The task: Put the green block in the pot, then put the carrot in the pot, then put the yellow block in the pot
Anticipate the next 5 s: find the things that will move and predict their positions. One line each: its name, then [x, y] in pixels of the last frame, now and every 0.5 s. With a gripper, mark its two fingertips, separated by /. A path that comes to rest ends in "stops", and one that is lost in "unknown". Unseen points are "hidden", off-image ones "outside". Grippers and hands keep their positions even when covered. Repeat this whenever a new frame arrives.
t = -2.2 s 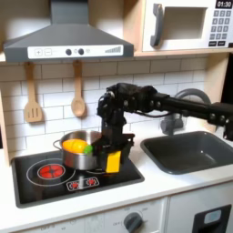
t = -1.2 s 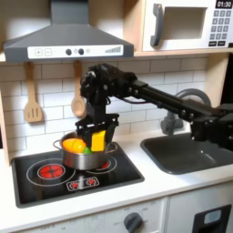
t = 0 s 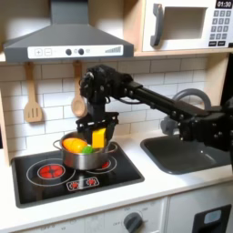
yellow block: [99, 138] [99, 141] stops
gripper: [90, 140]/[105, 136] [89, 141]/[107, 136] [94, 141]/[113, 136] [99, 139]/[118, 134] [101, 133]/[121, 129] [103, 124]/[123, 121] [103, 116]/[123, 114] [102, 99]/[122, 99] [102, 97]/[122, 98] [94, 89]/[114, 92] [85, 76]/[104, 79]

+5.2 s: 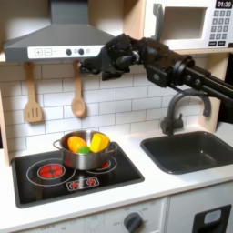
gripper: [81, 72]/[101, 74] [79, 62]/[90, 64] [84, 61]/[84, 62] [79, 54]/[79, 54] [79, 57]/[79, 57] [82, 59]/[82, 59] [85, 57]/[85, 57] [89, 53]/[89, 53] [89, 53]/[89, 53] [90, 55]/[90, 55] [89, 52]/[89, 52]

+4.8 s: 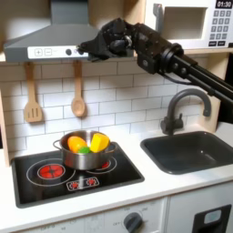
gripper: [90, 54]/[90, 54] [85, 51]/[85, 51] [84, 54]/[84, 54] [81, 55]/[81, 55] [80, 55]/[80, 55] [87, 61]/[87, 61] [100, 72]/[103, 72] [90, 90]/[107, 89] [91, 112]/[111, 109] [94, 135]/[111, 132] [98, 152]/[100, 151]

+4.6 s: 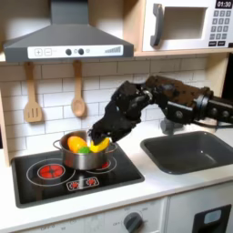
gripper: [95, 139]/[109, 136] [98, 153]/[99, 153] [94, 152]/[94, 152] [94, 152]/[94, 152] [95, 155]/[95, 155] [95, 158]/[95, 158] [93, 164]/[93, 164] [93, 168]/[93, 168] [90, 167]/[90, 167] [92, 167]/[92, 167] [98, 176]/[98, 176]

